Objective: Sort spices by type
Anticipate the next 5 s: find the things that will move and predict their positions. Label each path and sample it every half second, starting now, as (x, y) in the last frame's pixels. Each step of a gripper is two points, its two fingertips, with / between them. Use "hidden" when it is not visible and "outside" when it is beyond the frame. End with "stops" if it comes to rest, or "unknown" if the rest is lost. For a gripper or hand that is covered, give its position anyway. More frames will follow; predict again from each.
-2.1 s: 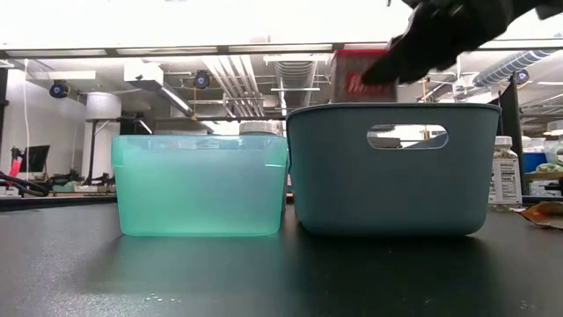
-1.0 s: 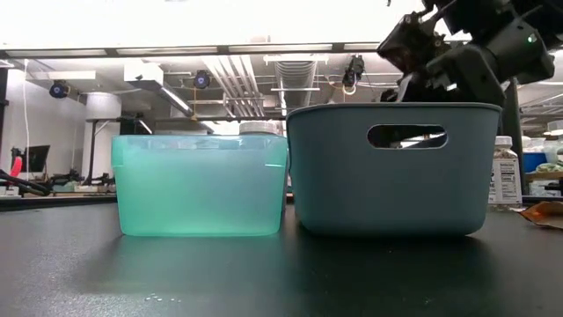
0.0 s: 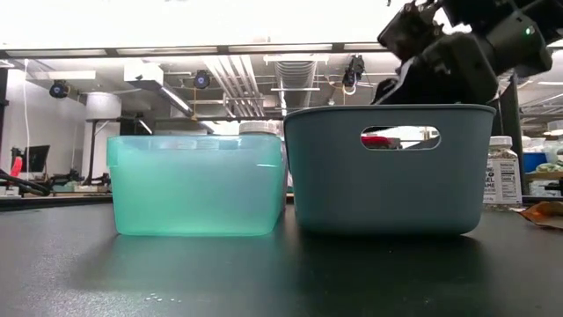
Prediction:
red-lidded spice tin: (371, 173) hidden hidden (360, 174) stops
right gripper: (360, 135)/(358, 137) (362, 142)/(353, 141) (365, 149)/(348, 144) (341, 137)/(337, 134) (352, 100)/(346, 94) (449, 116)/(444, 109) (515, 123)/(510, 116) (522, 117)/(517, 112) (507, 108)/(502, 104) (518, 107)/(515, 103) (497, 88)/(494, 86)

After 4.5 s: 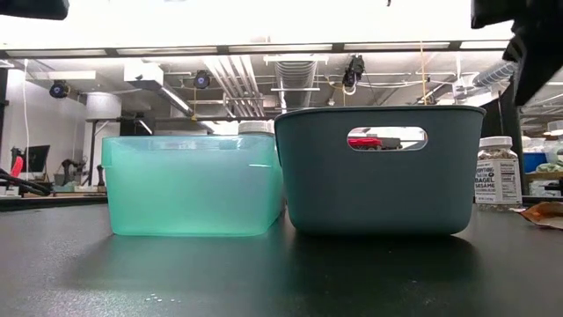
everything bagel seasoning jar: (498, 174) (498, 174) (498, 174) (498, 174) (498, 174) (498, 174) (478, 156) (428, 110) (379, 64) (305, 42) (268, 81)
left gripper: outside outside (68, 55)/(77, 52) (34, 56)/(43, 54) outside outside outside outside outside outside outside
right gripper: (518, 107)/(515, 103) (497, 88)/(494, 86) (488, 85)/(483, 84) (495, 104)/(486, 103) (501, 122)/(485, 121) (507, 140)/(484, 140) (489, 131)/(471, 130) (435, 84)/(439, 80) (381, 36)/(407, 29) (310, 5)/(343, 13) (269, 42)/(305, 46)

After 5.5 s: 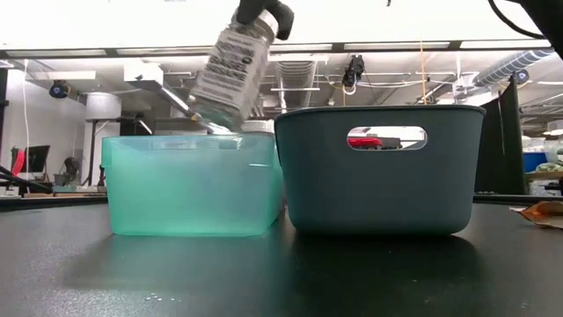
everything bagel seasoning jar: (234, 70) (228, 81) (240, 110) (245, 126) (243, 131) (241, 134) (242, 143) (241, 146) (242, 150) (242, 153) (243, 156)
right gripper: (242, 24)/(283, 39) (234, 35)/(281, 47) (242, 67)/(286, 65) (244, 82)/(287, 75) (241, 87)/(286, 79) (239, 90)/(284, 81) (241, 97)/(286, 85) (240, 97)/(282, 86) (240, 82)/(268, 86) (240, 68)/(255, 86) (256, 58)/(257, 78)

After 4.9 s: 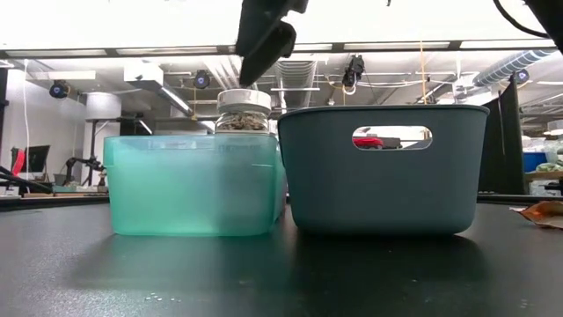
spice bottle with purple and blue label: hidden hidden hidden hidden hidden hidden hidden hidden hidden (381, 93) (330, 86)
right gripper: (240, 56)/(244, 85) (303, 47)/(300, 49) (349, 34)/(342, 32) (396, 68)/(380, 67) (416, 122)/(392, 125) (422, 146)/(396, 148) (420, 152)/(397, 155) (413, 153)/(395, 155) (404, 135)/(389, 136) (393, 89)/(378, 89) (335, 68)/(340, 70)

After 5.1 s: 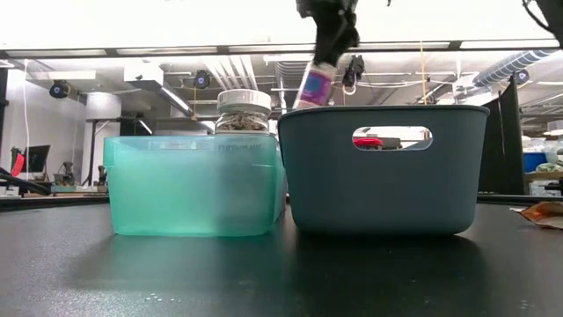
spice bottle with purple and blue label: (317, 85) (280, 115) (274, 150) (272, 166) (271, 169) hidden hidden hidden hidden hidden hidden
left gripper: outside outside outside outside outside outside outside outside (132, 38)/(137, 33) (155, 73)/(160, 69) (183, 116)/(188, 113)
right gripper: (321, 65)/(331, 68) (279, 98)/(289, 99) (274, 130)/(285, 131) (272, 145)/(283, 145) (272, 148)/(282, 148) (269, 146)/(280, 145) (267, 145)/(278, 142) (262, 109)/(268, 104) (283, 49)/(282, 45) (310, 54)/(304, 51) (338, 77)/(327, 74)

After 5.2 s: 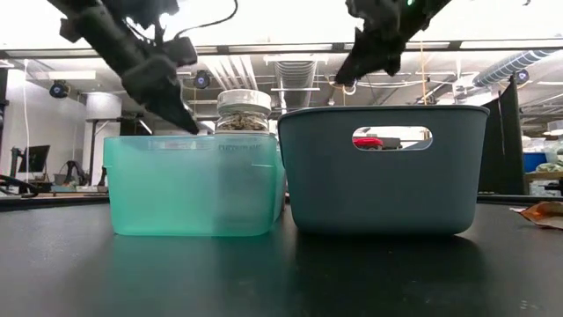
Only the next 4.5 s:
left gripper: (194, 134)/(199, 130) (193, 158)/(199, 155) (199, 162)/(205, 159) (200, 110)/(205, 106) (192, 51)/(197, 47) (161, 21)/(165, 18) (156, 17)/(160, 14) stops
right gripper: (348, 86)/(336, 83) (323, 132)/(311, 128) (301, 159)/(292, 154) (286, 136)/(280, 132) (268, 114)/(265, 112) (240, 146)/(240, 142) (244, 159)/(245, 155) (254, 174)/(256, 169) (262, 184)/(265, 180) (266, 186)/(268, 182)

